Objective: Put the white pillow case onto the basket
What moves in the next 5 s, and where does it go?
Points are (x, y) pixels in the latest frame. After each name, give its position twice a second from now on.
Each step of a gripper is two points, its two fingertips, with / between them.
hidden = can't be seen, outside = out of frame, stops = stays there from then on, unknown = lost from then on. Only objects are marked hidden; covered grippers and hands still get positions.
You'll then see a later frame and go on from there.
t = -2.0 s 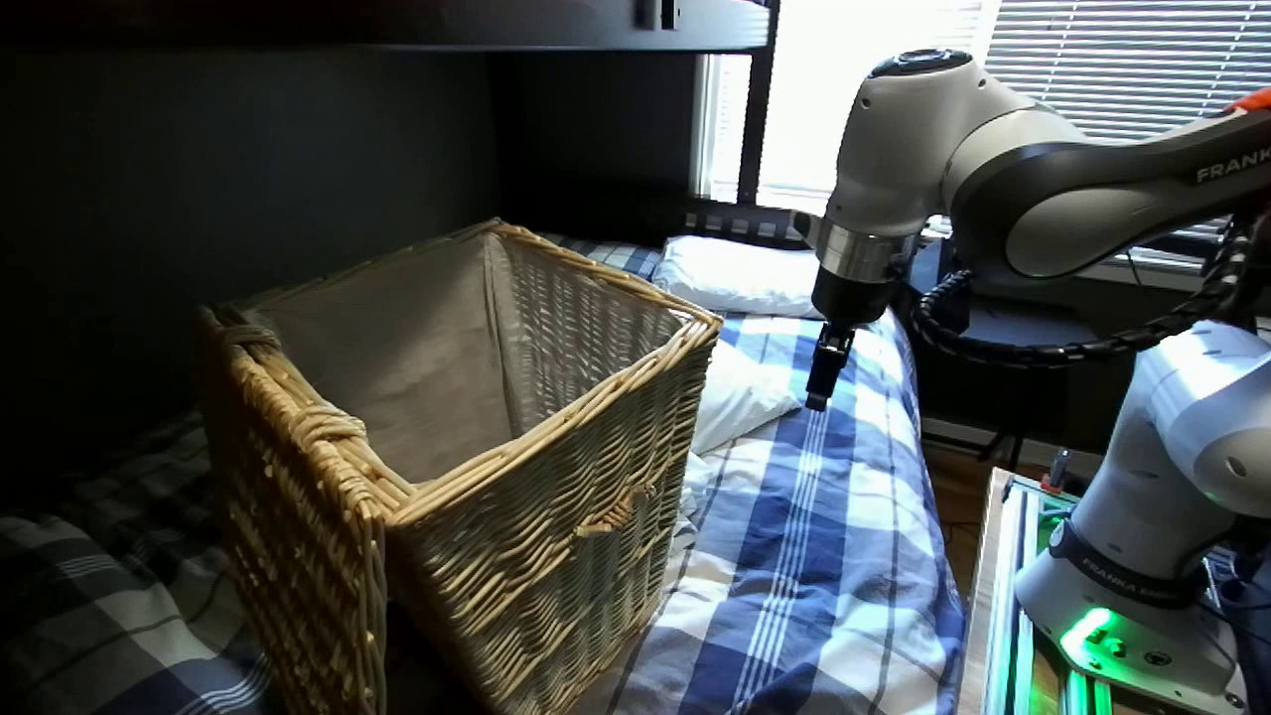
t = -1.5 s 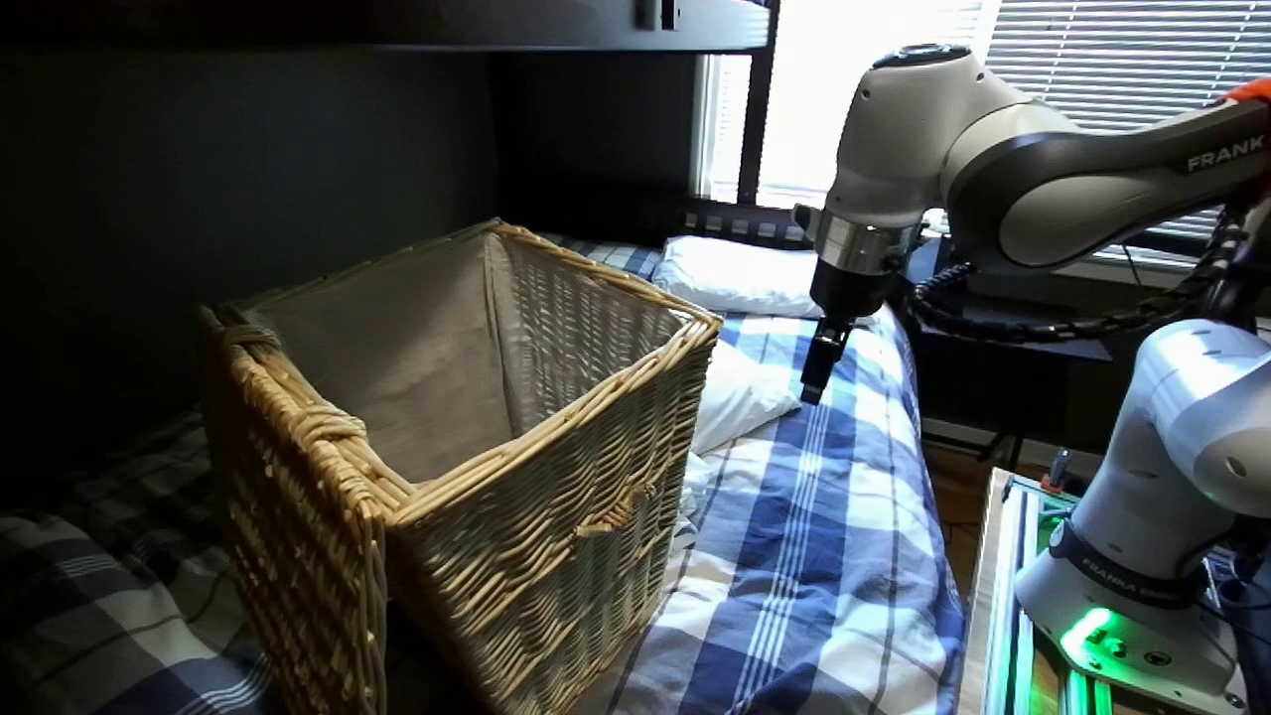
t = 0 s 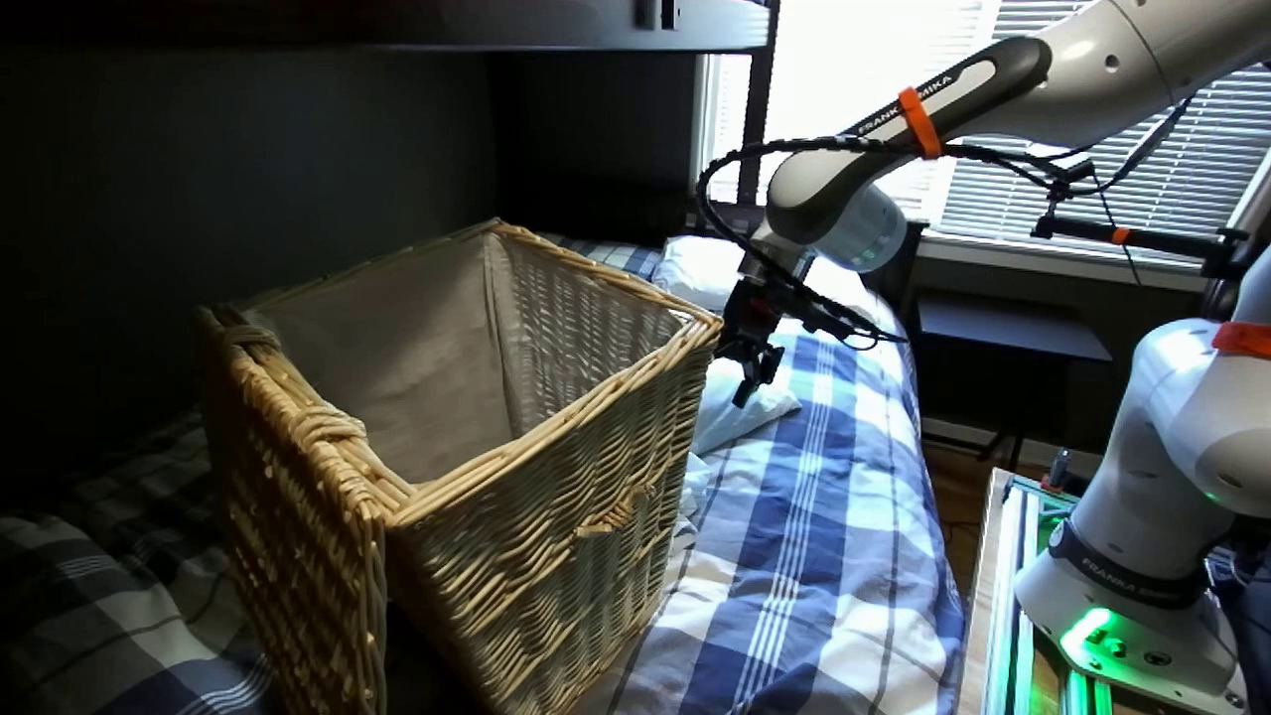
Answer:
white pillow case: (624, 469) (624, 469) (624, 469) (624, 469) (624, 469) (624, 469) (624, 469) (635, 449) (633, 393) (648, 330) (646, 327)
gripper: (736, 406)/(691, 393) (734, 406)/(688, 393) (714, 396)/(668, 382) (676, 403)/(631, 387) (653, 416)/(608, 398) (639, 432)/(613, 422) (634, 420)/(633, 420) (633, 360)/(632, 360) (645, 271)/(644, 270) (663, 196)/(662, 195) (663, 199)/(662, 198)

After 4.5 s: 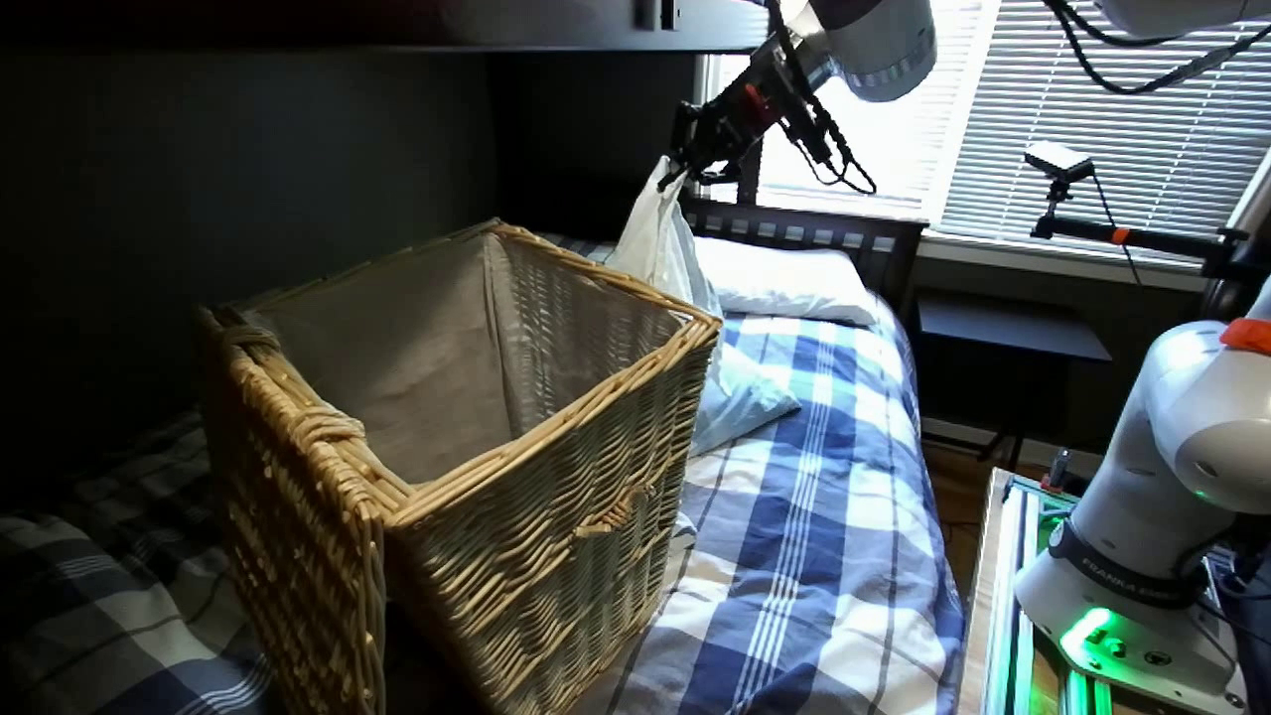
white pillow case: (649, 326) (646, 328) (643, 266) (642, 197) (643, 215) (636, 259) (629, 287) (624, 300) (620, 312) stops
gripper: (664, 194)/(663, 193) (663, 199)/(662, 198) (647, 135)/(646, 134) (634, 26)/(633, 24) (584, 72)/(583, 70) (513, 176)/(512, 176) (499, 263)/(498, 263) (524, 232)/(517, 240) (654, 164)/(647, 170) (721, 141)/(716, 148) (719, 145)/(714, 152)

